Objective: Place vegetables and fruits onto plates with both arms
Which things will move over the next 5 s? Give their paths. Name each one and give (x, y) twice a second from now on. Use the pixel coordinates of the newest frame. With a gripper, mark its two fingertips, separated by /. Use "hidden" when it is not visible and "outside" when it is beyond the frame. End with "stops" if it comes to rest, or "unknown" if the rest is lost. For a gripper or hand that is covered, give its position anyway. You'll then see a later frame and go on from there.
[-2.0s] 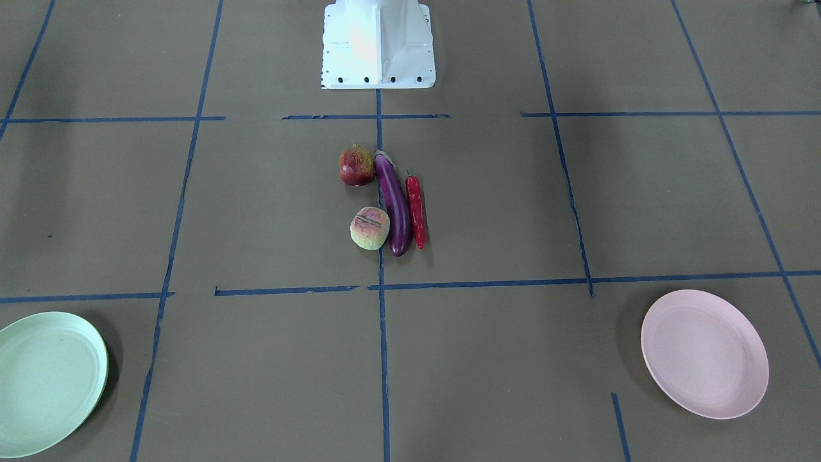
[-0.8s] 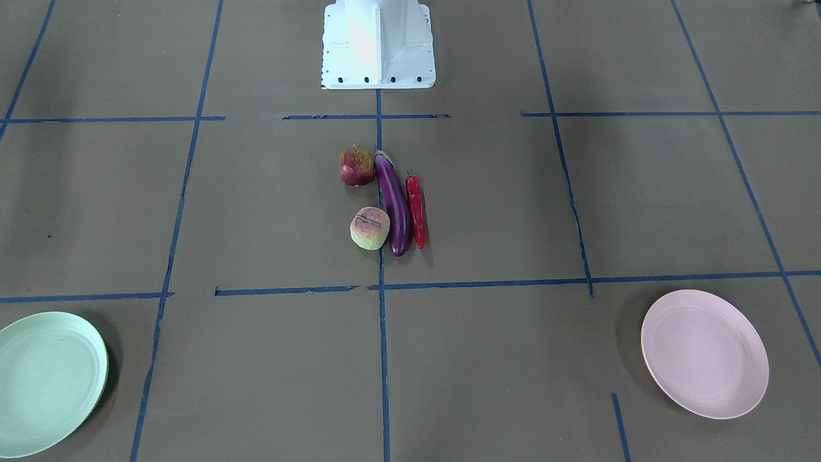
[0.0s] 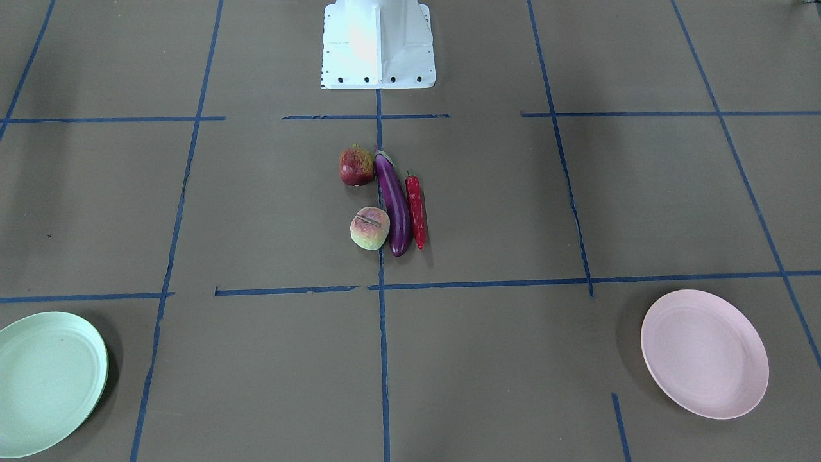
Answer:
red-green pomegranate: (357, 166) (357, 166) (357, 166) (357, 166) (357, 166) (357, 166) (356, 166) (356, 166) (355, 166) (344, 166) (308, 166)
robot's right gripper: outside outside outside (89, 171)/(40, 180) (221, 162)/(176, 168) (336, 155)/(290, 155) (374, 169)/(330, 166) (374, 169)/(331, 168) (371, 169)/(329, 167) (367, 170)/(334, 169) (314, 175)/(277, 173)

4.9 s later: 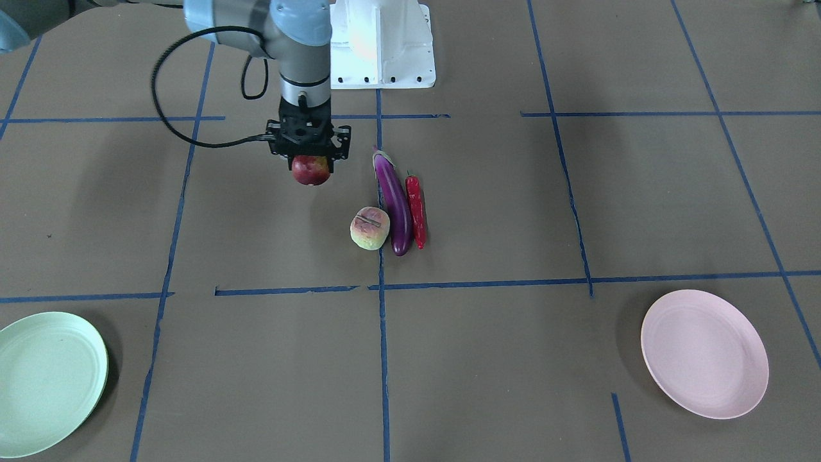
red-green pomegranate: (310, 166) (252, 201) (148, 275) (44, 350) (9, 385) (17, 396) stops
purple eggplant: (395, 204) (395, 204) (395, 204) (395, 204) (395, 204) (395, 204) (395, 204) (395, 205) (397, 209) (403, 214) (488, 249)
robot's left gripper: outside outside/(807, 137) (768, 168)/(726, 157) (639, 183)/(598, 175) (525, 179)/(484, 176) (446, 176)/(406, 170) (417, 163)/(376, 163) (395, 169)/(356, 176) (400, 181)/(365, 188) (400, 193)/(386, 197) (441, 184)/(426, 187)
robot's right gripper: (326, 171)/(290, 169) (195, 244)/(150, 241) (73, 356)/(21, 354) (28, 380)/outside (36, 380)/outside (66, 367)/(0, 370) (71, 362)/(7, 365) (75, 357)/(10, 361) (76, 348)/(12, 353) (77, 345)/(13, 349) (117, 321)/(57, 324)

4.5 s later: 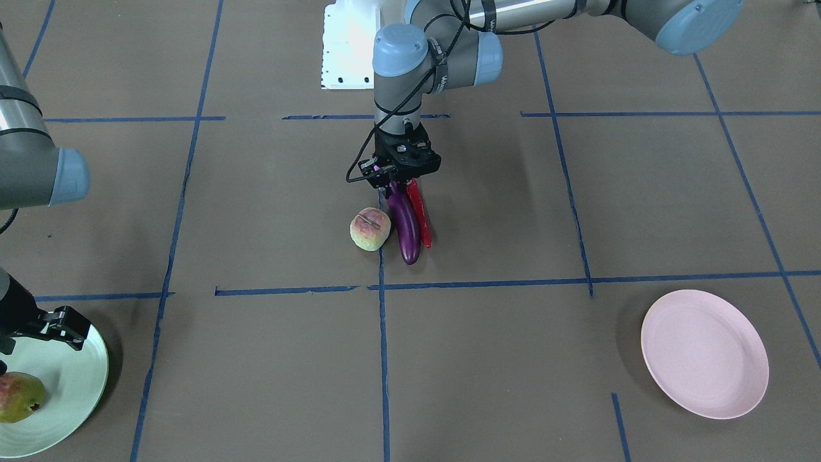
pale pink peach: (369, 228) (369, 228) (369, 228) (369, 228) (369, 228) (369, 228) (369, 228) (369, 228) (358, 233) (245, 274) (131, 316)
purple eggplant: (403, 214) (491, 250) (579, 286) (656, 319) (681, 334) (705, 350) (721, 360) stops
robot's left gripper: (401, 193)/(387, 197) (443, 184)/(428, 188) (553, 233)/(539, 235) (672, 301)/(657, 303) (716, 334)/(702, 336) (741, 338)/(693, 345) (743, 338)/(690, 345) (742, 338)/(689, 345) (740, 338)/(688, 345) (722, 334)/(670, 339) (626, 300)/(580, 306)
robot's right gripper: (77, 345)/(13, 349) (120, 320)/(60, 322) (256, 236)/(209, 233) (339, 187)/(295, 182) (366, 179)/(323, 172) (384, 200)/(341, 191) (386, 219)/(345, 206) (387, 237)/(350, 219) (384, 239)/(354, 226) (307, 259)/(274, 249) (176, 309)/(136, 301)

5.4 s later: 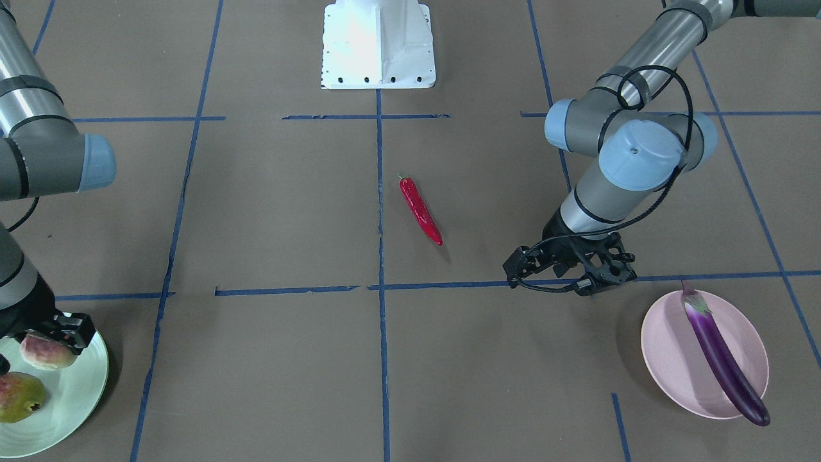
pale pink peach: (49, 346) (34, 356) (25, 362) (30, 360) stops
red chili pepper: (421, 210) (421, 210) (421, 210) (421, 210) (448, 229) (532, 285) (611, 337) (638, 351) (665, 364) (692, 378) (693, 379)
robot's left gripper: (558, 276)/(515, 285) (488, 243)/(447, 257) (438, 193)/(400, 208) (427, 181)/(394, 193) (417, 191)/(406, 195) (500, 250)/(487, 254) (651, 324)/(637, 328) (703, 341)/(687, 345) (738, 335)/(683, 340) outside/(776, 316) outside
robot's right gripper: (82, 347)/(36, 340) (47, 361)/(1, 354) (55, 367)/outside (45, 370)/outside (44, 366)/outside (49, 338)/outside (51, 282)/outside (56, 259)/outside (49, 251)/outside outside outside

